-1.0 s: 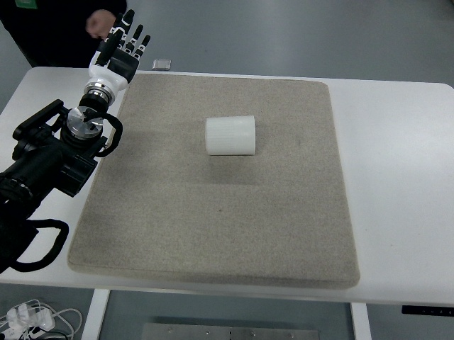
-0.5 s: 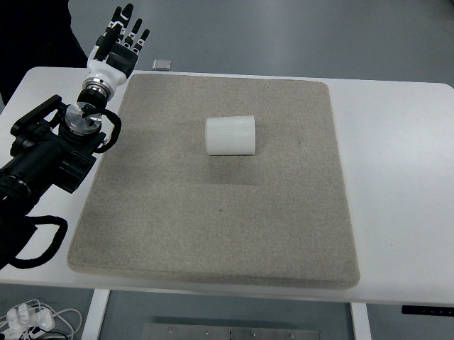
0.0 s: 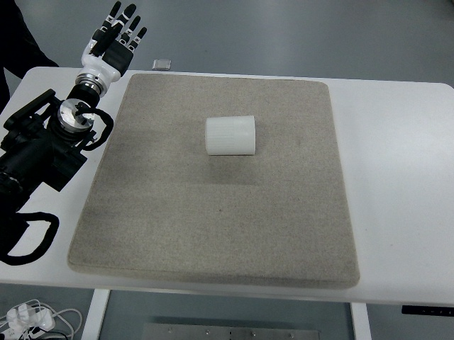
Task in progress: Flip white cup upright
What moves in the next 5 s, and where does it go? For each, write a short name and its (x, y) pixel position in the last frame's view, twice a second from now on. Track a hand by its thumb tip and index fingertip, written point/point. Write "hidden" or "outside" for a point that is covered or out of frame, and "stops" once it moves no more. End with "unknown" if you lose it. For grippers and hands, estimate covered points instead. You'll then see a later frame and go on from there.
white cup: (231, 135) (231, 135) (231, 135) (231, 135) (231, 135) (231, 135) (231, 135) (230, 136) (231, 137) (235, 124) (224, 95)
black and white robot hand: (120, 25)/(118, 2) (198, 20)/(176, 0) (233, 72)/(242, 15) (217, 127)/(249, 81) (208, 135)/(243, 95) (226, 147)/(258, 109) (232, 151)/(262, 114) (233, 155)/(262, 119) (235, 153)/(261, 121) (240, 139)/(263, 105) (226, 106)/(241, 67)

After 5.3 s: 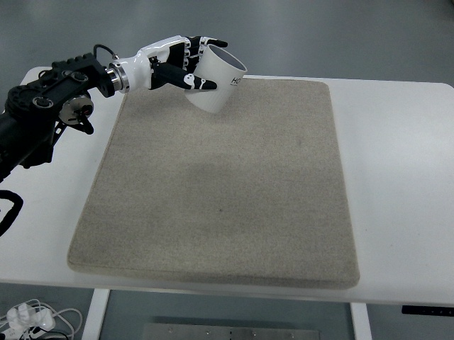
white cup: (216, 79) (197, 89) (198, 97) (198, 106) (206, 112) (212, 115) (210, 116) (205, 119) (200, 123) stops
black and white robot hand: (216, 86)/(227, 45) (195, 96)/(199, 52) (197, 104)/(199, 62) (200, 112)/(199, 72) (208, 119)/(207, 78) (215, 124)/(214, 82) (214, 122)/(212, 80) (213, 117)/(209, 72) (210, 111)/(204, 61) (181, 85)/(175, 38) (148, 60)/(143, 19)

